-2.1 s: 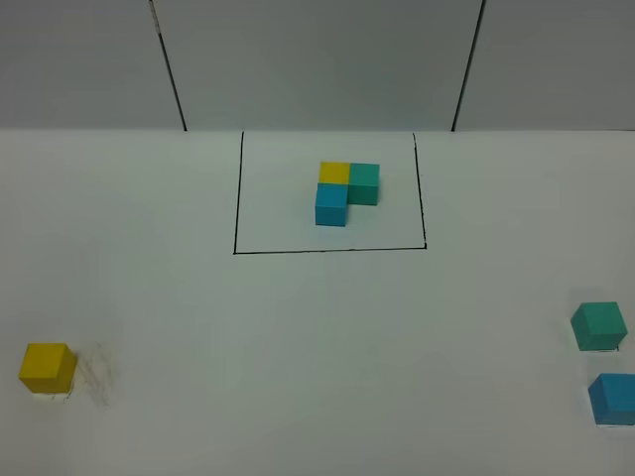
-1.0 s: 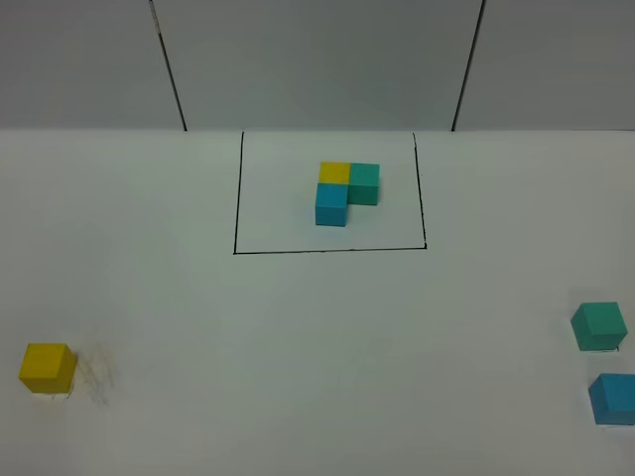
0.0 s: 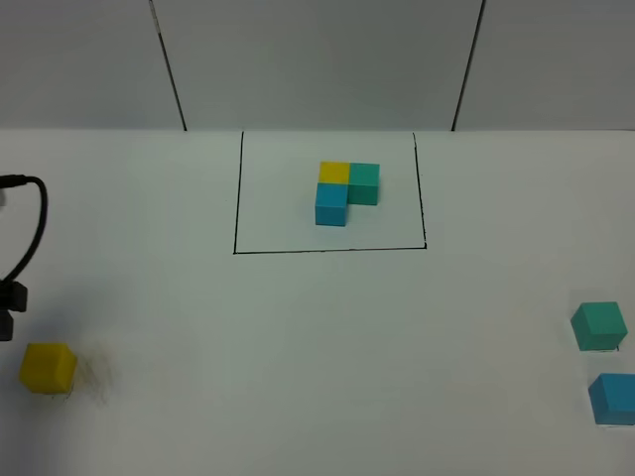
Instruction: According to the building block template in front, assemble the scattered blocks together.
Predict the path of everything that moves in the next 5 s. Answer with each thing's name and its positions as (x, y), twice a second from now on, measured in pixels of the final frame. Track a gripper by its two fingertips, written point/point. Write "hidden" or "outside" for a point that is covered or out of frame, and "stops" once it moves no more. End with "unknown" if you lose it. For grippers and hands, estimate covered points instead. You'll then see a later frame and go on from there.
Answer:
yellow block: (48, 368) (48, 368) (48, 368) (48, 368) (41, 367) (172, 336) (284, 340) (309, 364) (296, 378) stops
left gripper: (6, 338)/(0, 342) (46, 336)/(0, 342) (63, 361)/(0, 368) (72, 371)/(0, 380) (60, 361)/(7, 363) (183, 345)/(158, 321) (292, 357)/(283, 326) (325, 372)/(303, 354) (326, 346)/(282, 349) (344, 190)/(298, 214) outside

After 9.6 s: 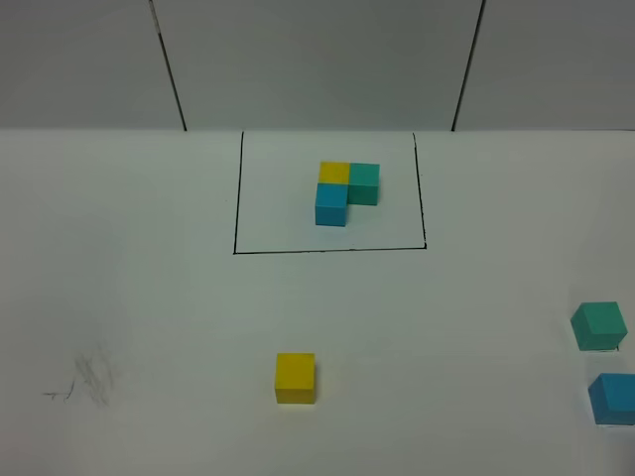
blue block: (615, 399) (615, 399) (615, 399) (613, 401) (606, 408) hidden hidden hidden hidden (300, 446) (297, 436)
right gripper: outside (628, 395)/(633, 399) (601, 403)/(633, 407) (581, 411)/(633, 414) (580, 415)/(631, 418) (548, 435)/(599, 437) (489, 468)/(540, 468) (383, 474)/(433, 474) (315, 466)/(365, 466) (275, 450)/(325, 449) (271, 442)/(321, 440)

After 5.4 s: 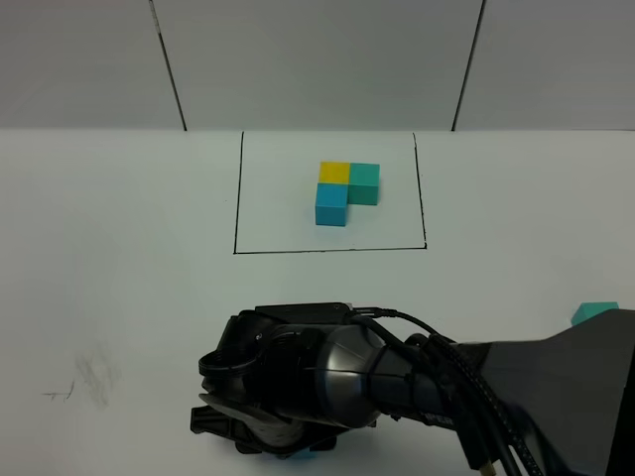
blue block: (294, 432) (289, 424) (290, 414) (289, 408) stops
right gripper: (268, 439)/(317, 436) (264, 432)/(313, 429) (265, 421)/(315, 420) (265, 415)/(314, 415) (245, 420)/(324, 416) (224, 418)/(344, 405) (273, 359)/(349, 327) (465, 230)/(449, 175) outside outside (615, 288)/(633, 286)

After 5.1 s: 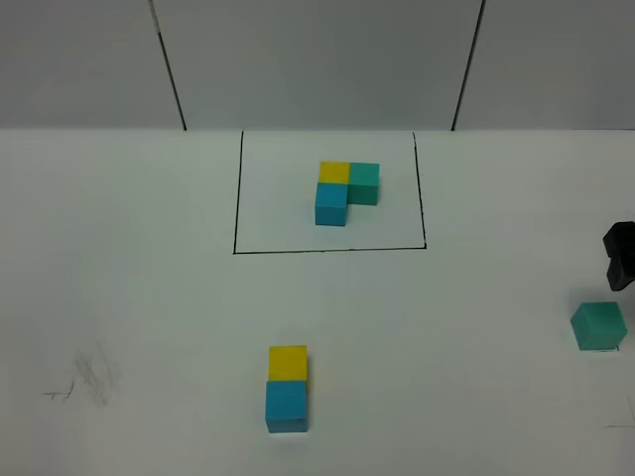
green block: (599, 326) (599, 326) (599, 326) (599, 326) (595, 326) (584, 321) (522, 323) (428, 333) (392, 338) (367, 342) (359, 350)
right gripper: (615, 288)/(633, 286) (589, 299)/(633, 296) (577, 319)/(633, 317) (562, 332)/(633, 330) (566, 333)/(624, 331) (566, 328)/(606, 325) (513, 335)/(532, 320) (434, 353)/(426, 320) (398, 356)/(389, 323) (369, 360)/(363, 327) (359, 368)/(356, 334)

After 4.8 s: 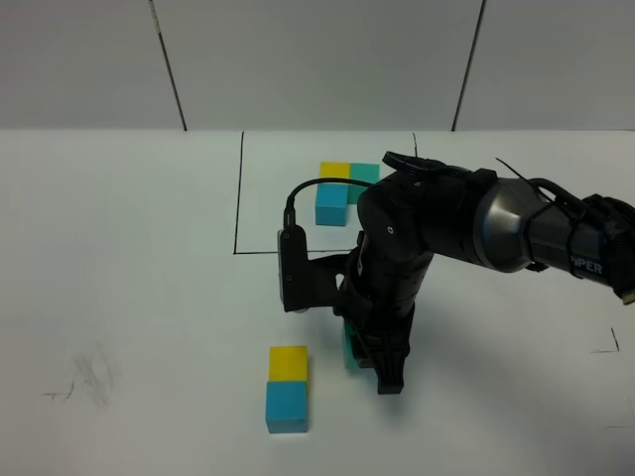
green block: (364, 345) (352, 356) (338, 364) (326, 367) (323, 363) stops
right gripper: (364, 364)/(362, 330) (351, 374)/(348, 341) (338, 380)/(333, 347) (326, 382)/(321, 349) (323, 379)/(317, 346) (326, 380)/(317, 346) (336, 383)/(323, 334) (431, 312)/(397, 283) outside outside outside

